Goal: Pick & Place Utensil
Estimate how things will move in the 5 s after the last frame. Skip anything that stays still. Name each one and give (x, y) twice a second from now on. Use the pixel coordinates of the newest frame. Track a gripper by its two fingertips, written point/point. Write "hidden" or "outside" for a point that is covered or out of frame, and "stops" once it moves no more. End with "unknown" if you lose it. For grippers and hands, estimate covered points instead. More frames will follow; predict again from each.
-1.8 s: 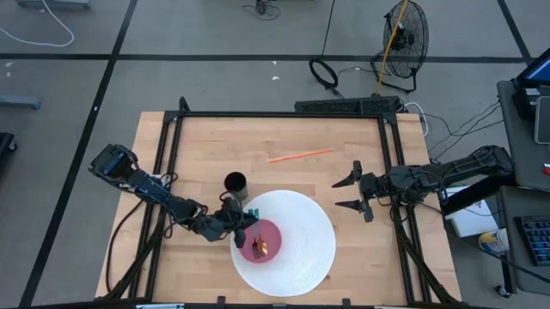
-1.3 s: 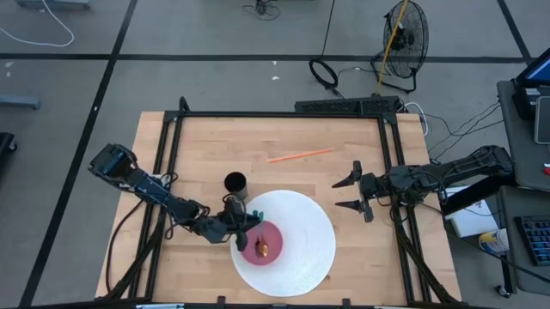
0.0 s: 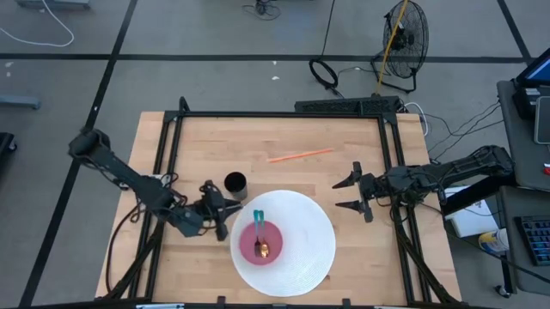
dark grey cup: (236, 185) (236, 185) (236, 185) (236, 185) (237, 187) (246, 175) (268, 162) (282, 163) stops
robot's left gripper: (242, 203)/(243, 207) (221, 176)/(223, 178) (222, 169)/(228, 177) (228, 173)/(233, 179) (230, 175)/(233, 178) (238, 164)/(238, 164) (257, 148)/(258, 148) (283, 154)/(283, 154) stops

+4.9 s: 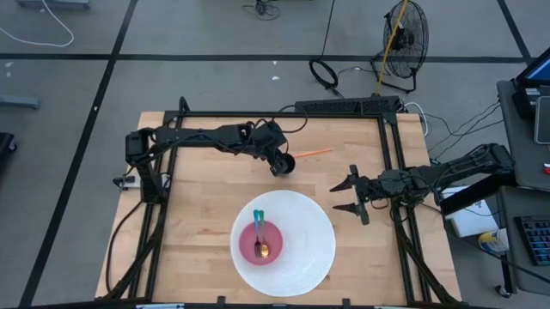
dark grey cup: (284, 164) (289, 169) (292, 173) stops
robot's left gripper: (281, 152)/(282, 154) (284, 154)/(284, 155) (287, 158)/(288, 159) (292, 158)/(292, 159) (291, 154)/(294, 160) (278, 145)/(279, 154) (242, 168)/(243, 177) (232, 190)/(232, 199) (225, 198)/(225, 207) stops
robot's right gripper: (333, 206)/(330, 191) (333, 206)/(330, 191) (333, 206)/(330, 191) (333, 206)/(331, 191) (332, 204)/(330, 189) (327, 200)/(325, 184) (315, 167)/(319, 154) (301, 158)/(307, 146) (297, 159)/(304, 150) (296, 164)/(303, 156) (297, 165)/(304, 156)

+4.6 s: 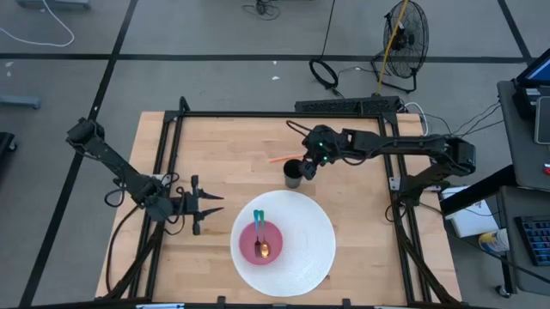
dark grey cup: (294, 173) (294, 173) (294, 173) (294, 174) (298, 177) (303, 192) (305, 212) (304, 228) (303, 230) (302, 234) (303, 239)
robot's right gripper: (296, 165)/(303, 156) (297, 167)/(304, 158) (296, 165)/(300, 159) (298, 161)/(298, 160) (302, 157)/(302, 157) (307, 176)/(307, 176) (310, 197)/(310, 197) (304, 217)/(304, 217) (304, 218)/(304, 218) (307, 223)/(307, 223) (305, 227)/(305, 226)

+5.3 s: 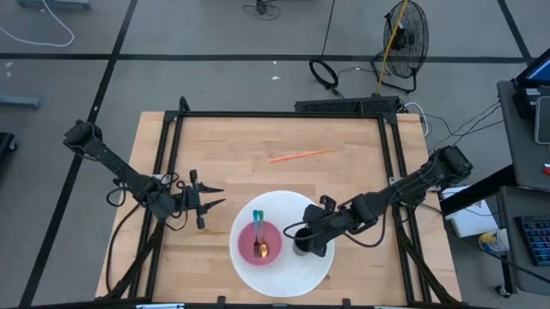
robot's left gripper: (225, 191)/(226, 200) (225, 191)/(226, 200) (225, 191)/(226, 200) (225, 191)/(226, 200) (225, 181)/(228, 189) stops
robot's right gripper: (305, 229)/(306, 227) (302, 231)/(303, 225) (299, 212)/(301, 202) (294, 166)/(295, 157) (293, 150)/(293, 143) (284, 152)/(283, 146) (281, 157)/(281, 152) (284, 155)/(285, 149) (284, 156)/(286, 150) (283, 159)/(284, 153) (289, 157)/(290, 153)

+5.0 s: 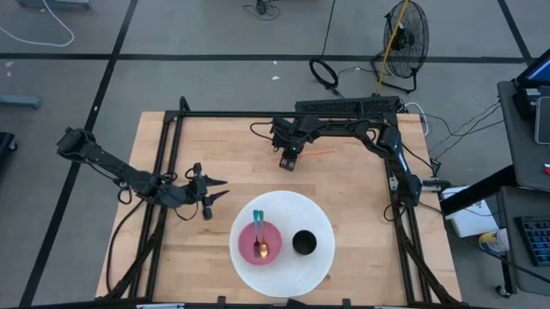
orange straw: (304, 155) (305, 164) (305, 156) (304, 149) (306, 145) (317, 156) (320, 172) (322, 195) (318, 218) (313, 232) (306, 228)
robot's right gripper: (289, 157)/(290, 153) (294, 157)/(294, 157) (294, 156)/(294, 156) (289, 143)/(289, 143) (295, 135)/(295, 135) (313, 143)/(313, 143) (320, 162)/(320, 162) (324, 190)/(324, 190) (320, 218)/(320, 218) (311, 234)/(311, 234) (307, 222)/(307, 222)

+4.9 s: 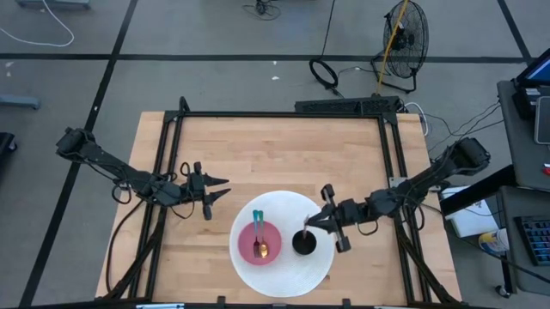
orange straw: (306, 227) (309, 231) (309, 233) (306, 236) (311, 234) (316, 233) stops
robot's left gripper: (229, 181)/(231, 189) (229, 181)/(231, 189) (229, 181)/(231, 189) (229, 181)/(231, 189) (229, 181)/(231, 189) (229, 181)/(231, 189) (229, 179)/(231, 187) (222, 159)/(227, 165) (234, 155)/(236, 162) (226, 152)/(228, 160) (226, 152)/(227, 159)
robot's right gripper: (305, 223)/(305, 223) (311, 223)/(311, 223) (306, 231)/(306, 231) (305, 233)/(305, 233) (305, 236)/(304, 230) (311, 233)/(309, 217) (330, 212)/(329, 190) (335, 188)/(339, 169) (330, 178)/(332, 161) (342, 173)/(345, 157) (342, 177)/(344, 161)

